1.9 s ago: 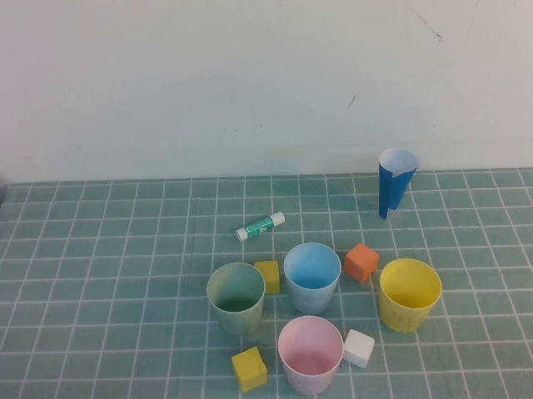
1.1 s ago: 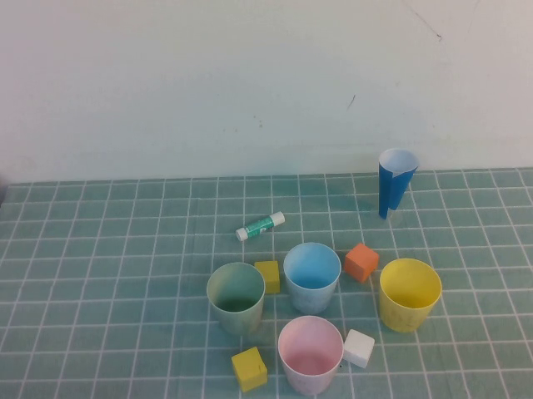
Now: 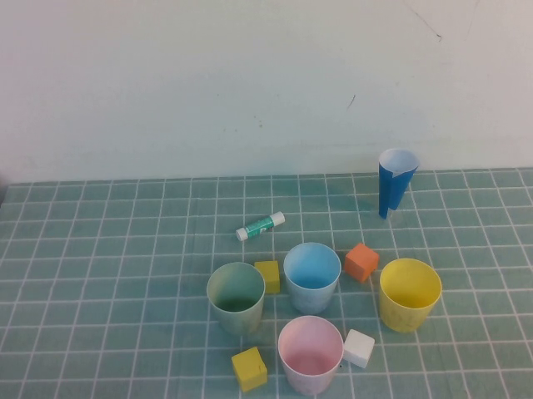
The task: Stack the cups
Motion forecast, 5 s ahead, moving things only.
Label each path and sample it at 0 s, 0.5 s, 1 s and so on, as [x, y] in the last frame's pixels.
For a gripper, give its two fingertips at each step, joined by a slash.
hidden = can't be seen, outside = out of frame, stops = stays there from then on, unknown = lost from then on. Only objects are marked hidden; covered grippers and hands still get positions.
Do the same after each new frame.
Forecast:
green cup: [236, 299] [236, 299] [236, 299] [236, 299] [236, 299] [236, 299] [236, 299] [236, 299] [236, 299] [242, 295] [268, 271]
robot's left gripper: outside outside [19, 385]/[19, 385] [27, 390]/[27, 390] [49, 396]/[49, 396] [39, 295]/[39, 295] [126, 252]/[126, 252] [188, 259]/[188, 260] [194, 253]/[229, 265] [212, 285]/[224, 288] [212, 224]/[213, 225]

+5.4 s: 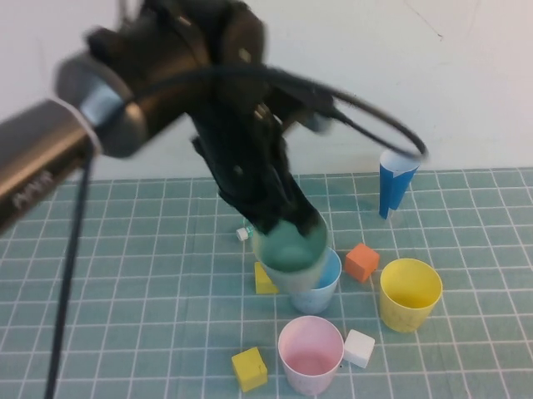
green cup: [290, 253] [310, 317] [314, 332] [312, 340] [311, 346] stops
light blue cup: [312, 278] [312, 278] [312, 278] [312, 278] [312, 278] [312, 278] [312, 278] [312, 278] [312, 278] [312, 278] [336, 220]
robot's left gripper: [268, 224]/[268, 225] [288, 287]/[289, 288] [294, 306]/[295, 306] [284, 301]/[295, 310] [265, 225]/[266, 225] [141, 353]/[142, 353] outside outside outside outside outside
robot's right gripper: outside outside outside outside outside outside [451, 247]/[451, 247] [361, 240]/[369, 230] [329, 261]/[345, 237] [313, 264]/[326, 249] [324, 224]/[324, 223]

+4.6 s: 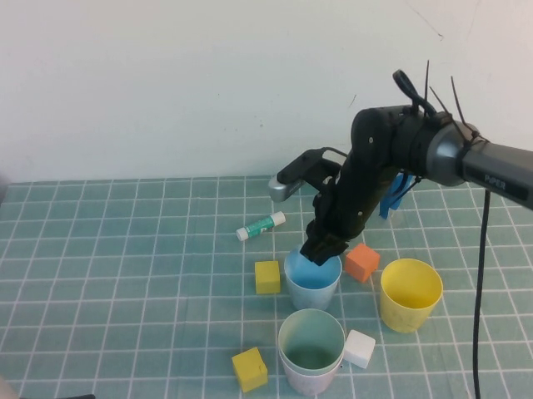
light blue cup: [312, 278] [341, 206] [384, 219] [419, 249] [418, 265] [417, 281] [433, 245] [390, 256] [339, 294] [322, 314] [312, 331]
yellow cup: [410, 295] [410, 295] [410, 295] [410, 295] [411, 295] [413, 296] [425, 256] [380, 267] [330, 306] [317, 325] [311, 339]
robot's right gripper: [315, 260]/[323, 251] [336, 192]/[337, 191] [422, 218]/[423, 217] [430, 224]/[431, 223] [424, 252]/[440, 240] [416, 285]/[442, 270] [425, 265]/[428, 263] [372, 257]/[375, 252] [334, 297]/[337, 292] [324, 310]/[333, 299] [325, 268]/[334, 256]

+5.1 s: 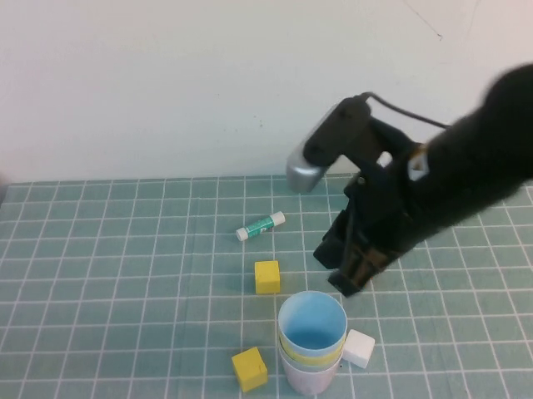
robot's right gripper: [321, 258]/[328, 248] [377, 281]/[377, 281] outside outside outside outside outside outside outside stops

